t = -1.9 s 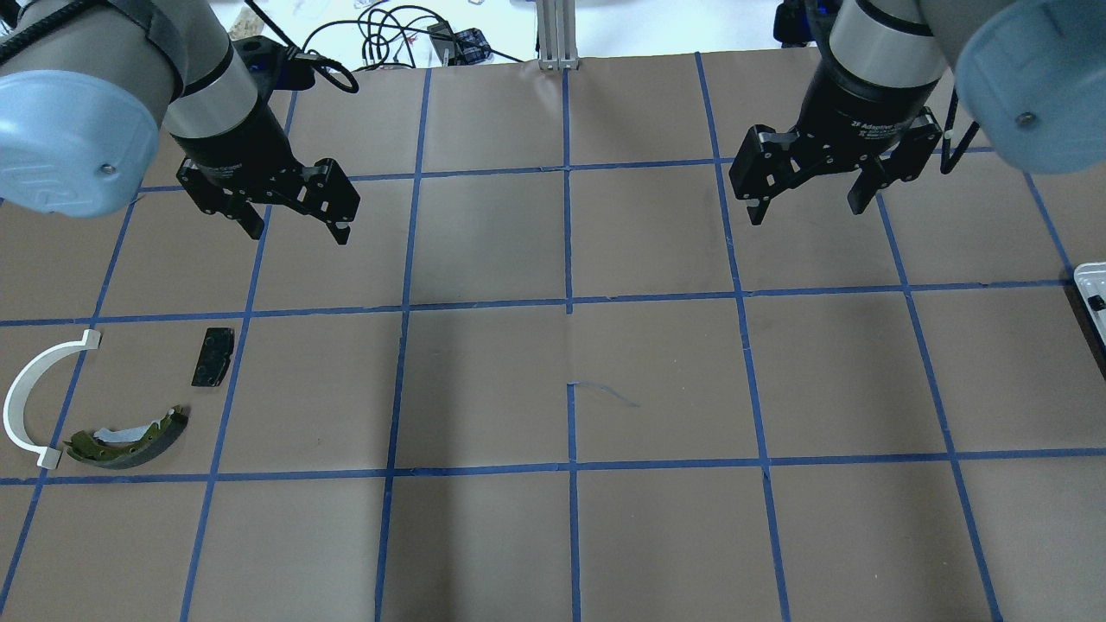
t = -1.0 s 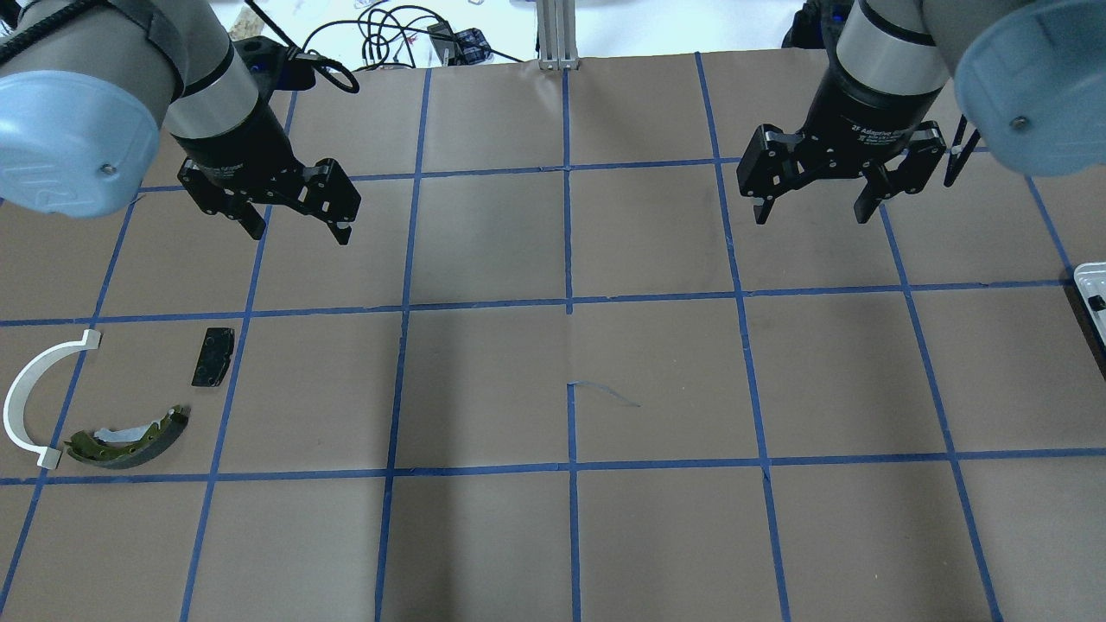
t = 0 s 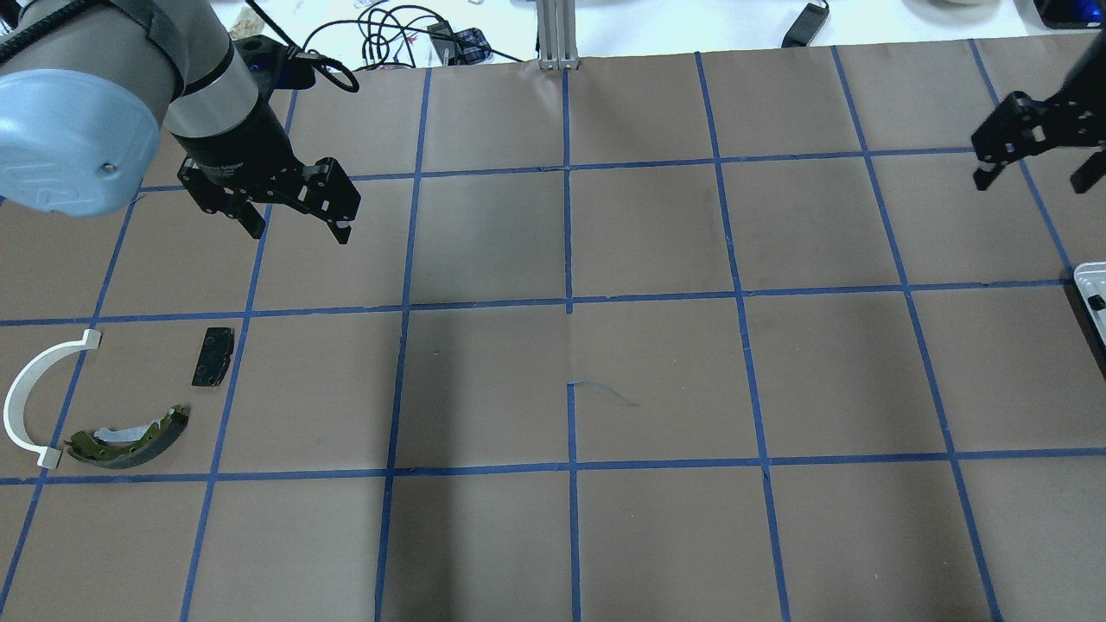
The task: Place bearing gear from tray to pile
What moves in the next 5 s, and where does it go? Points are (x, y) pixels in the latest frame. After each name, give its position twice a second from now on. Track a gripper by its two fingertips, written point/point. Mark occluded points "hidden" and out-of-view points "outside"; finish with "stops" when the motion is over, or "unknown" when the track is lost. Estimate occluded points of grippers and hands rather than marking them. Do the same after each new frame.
robot's right gripper: (989, 177)/(1083, 178) outside outside outside outside outside outside outside outside stops

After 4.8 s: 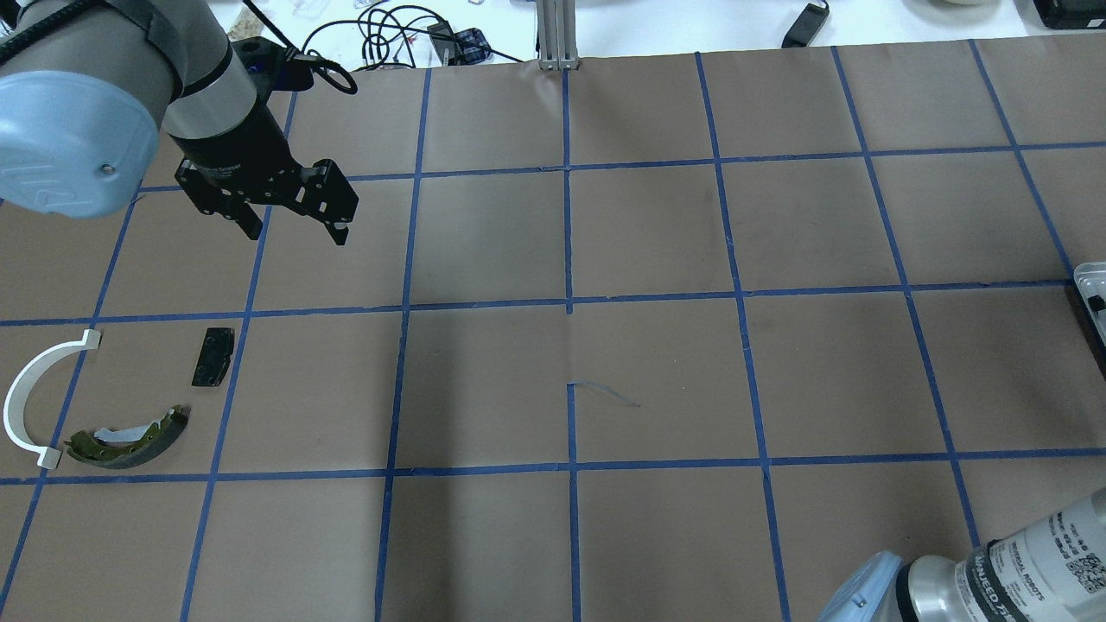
small black bearing gear: hidden hidden hidden hidden hidden hidden hidden (833, 257) hidden hidden (512, 392)
robot's right gripper: outside outside outside outside outside outside (965, 246)/(981, 243) (731, 290)/(747, 289) (563, 374)/(579, 376) (514, 389)/(536, 393) (562, 290)/(626, 302)

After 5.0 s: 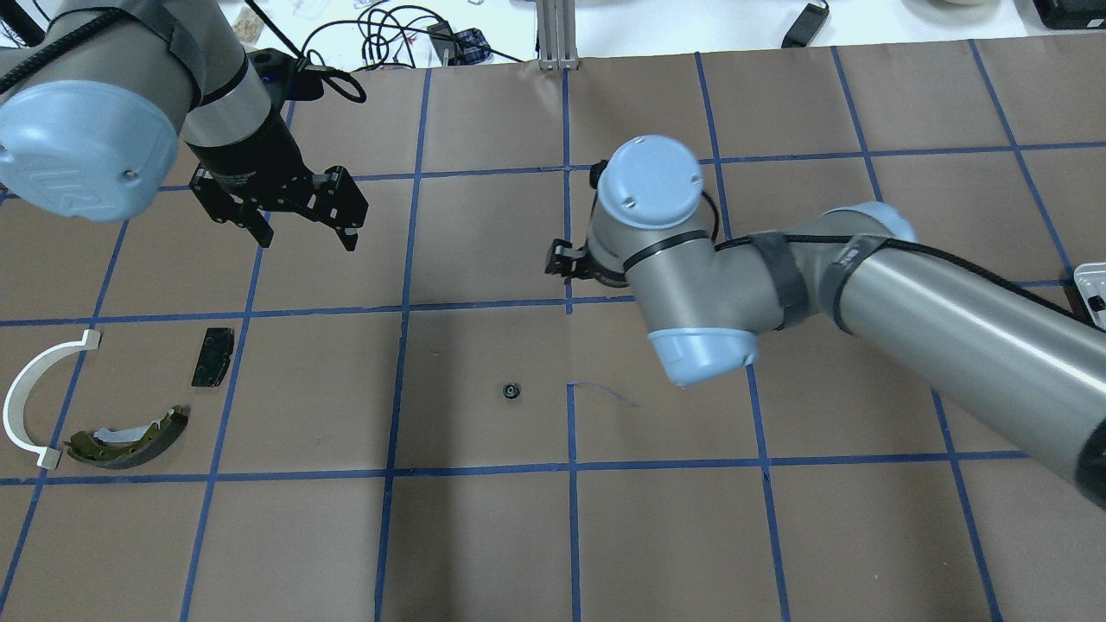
small black bearing gear: (512, 392) (512, 392) (512, 392) (512, 392) (512, 392) (512, 392) (500, 368) (403, 311) (268, 298) (162, 335) (164, 340)
robot's left gripper: (275, 243)/(352, 246) (374, 306)/(445, 303) (455, 356)/(520, 355) (477, 382)/(537, 384) (485, 391)/(533, 393) (491, 394)/(528, 396) (498, 374)/(514, 375) (411, 304)/(427, 305) (263, 288)/(281, 288) (160, 336)/(178, 334) (159, 343)/(175, 342)
robot's right gripper: (576, 282)/(641, 292) (744, 251)/(811, 251) (930, 261)/(997, 249) (1067, 304)/outside outside outside outside outside outside outside outside

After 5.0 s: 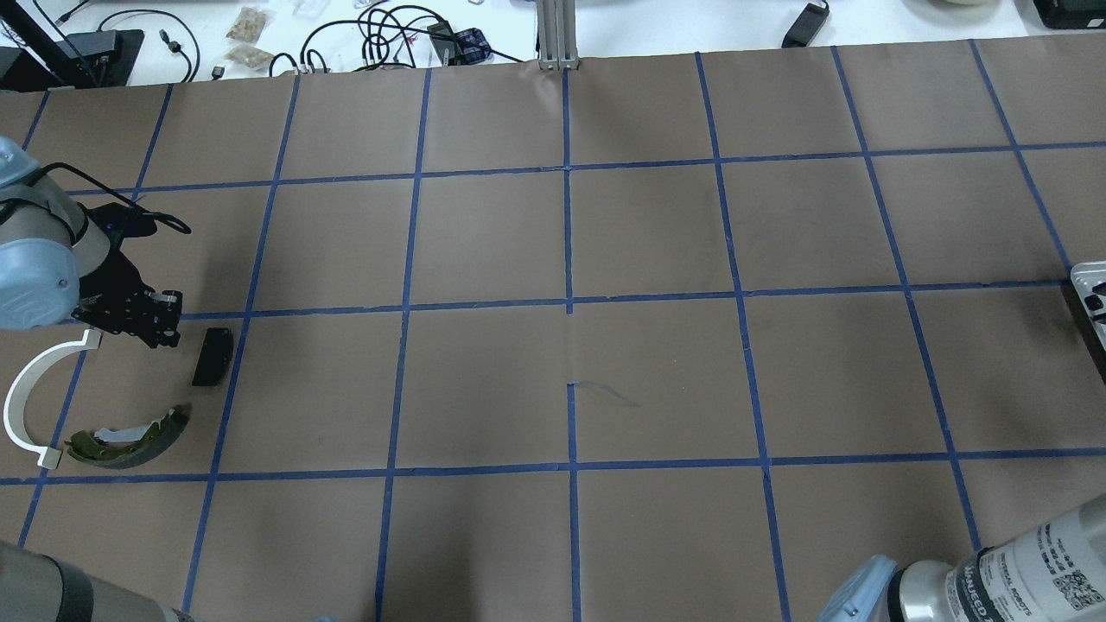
small black bearing gear: (1094, 302) (1074, 282) (1054, 261) (921, 232) (712, 272) (567, 301) (535, 310) (508, 320) (507, 331) stops
robot's left gripper: (160, 343)/(176, 342) (161, 350)/(176, 349) (162, 354)/(178, 353) (150, 355)/(182, 354) (132, 338)/(193, 335) (163, 300)/(228, 295) (202, 277)/(270, 274) (258, 269)/(325, 272) (369, 266)/(433, 264) (443, 284)/(504, 286) (473, 312)/(531, 315)
robot's right gripper: outside outside (1088, 255)/(1091, 241) (924, 228)/(931, 216) (717, 251)/(729, 242) (570, 322)/(585, 316) (508, 354)/(535, 348) (571, 263)/(638, 248) (672, 139)/(758, 119) (708, 152)/(801, 137) (735, 201)/(828, 191)

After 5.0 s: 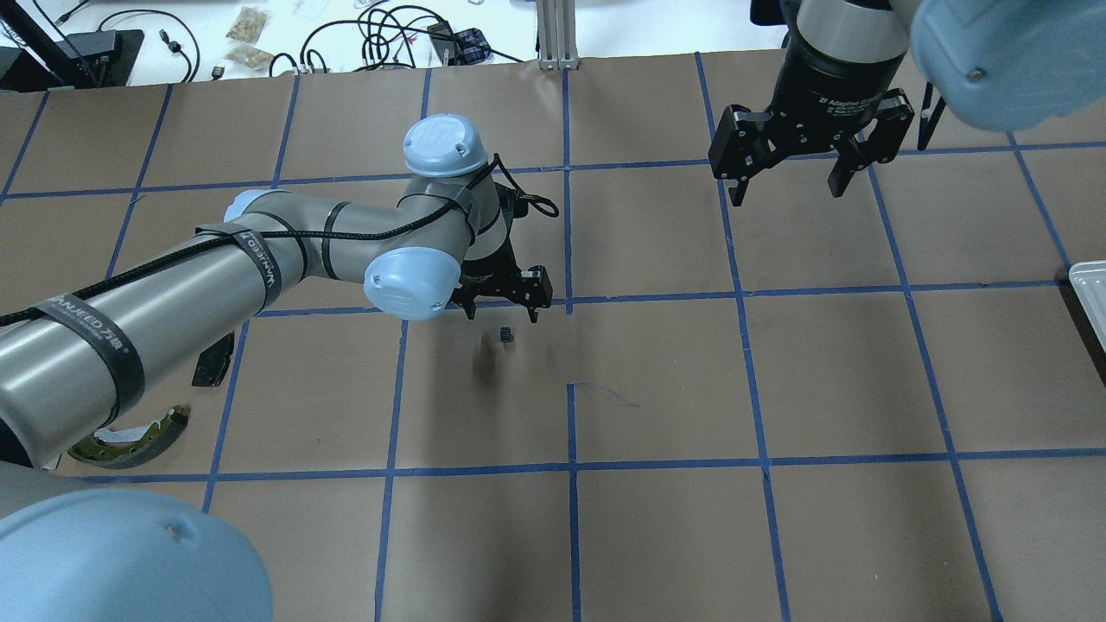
small black bearing gear: (506, 333) (506, 333) (504, 331) (483, 309) (461, 287) (385, 268) (219, 271) (132, 306) (132, 324) (141, 337) (142, 350)
robot's left gripper: (475, 313)/(532, 316) (489, 325)/(535, 327) (493, 334)/(528, 336) (496, 337)/(525, 339) (497, 318)/(506, 319) (396, 260)/(405, 259) (218, 271)/(228, 269) (120, 317)/(131, 316) (133, 326)/(142, 326) (140, 341)/(149, 341) (141, 353)/(150, 353)
robot's right gripper: (738, 200)/(831, 189) (768, 200)/(862, 191) (780, 199)/(874, 193) (779, 189)/(873, 184) (778, 185)/(874, 182) (770, 188)/(865, 189) (761, 207)/(856, 206) (740, 214)/(832, 213) stops

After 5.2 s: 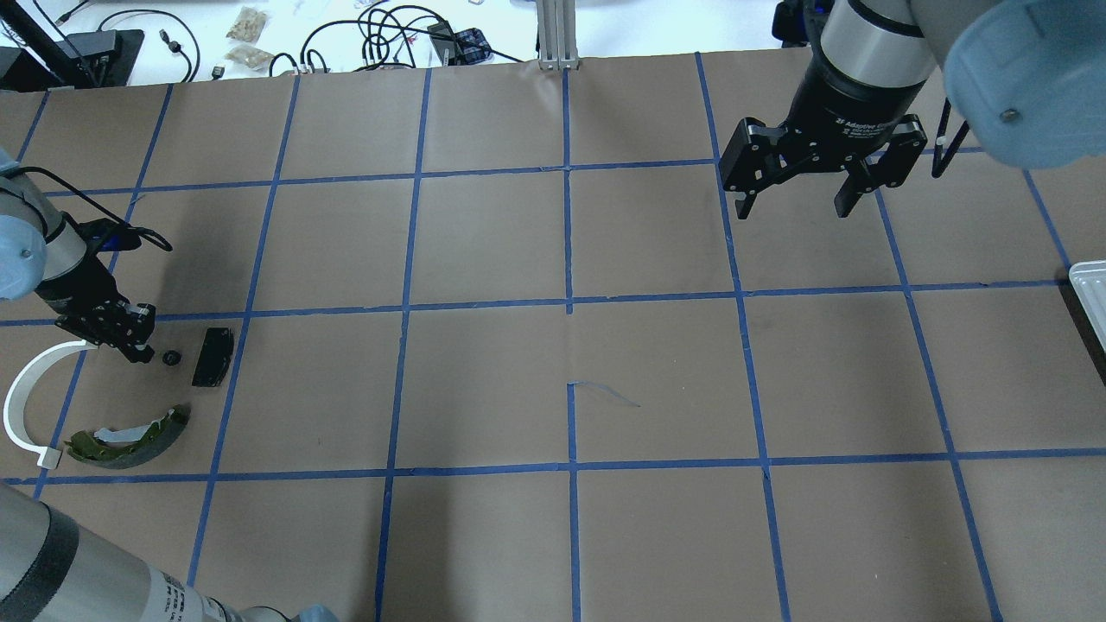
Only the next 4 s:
robot's left gripper: (141, 358)/(149, 358) (151, 361)/(160, 361) (138, 357)/(169, 356) (126, 317)/(174, 315) (164, 247)/(229, 236) (225, 219)/(298, 222) (272, 226)/(347, 238) (275, 239)/(353, 250) (273, 244)/(350, 256)

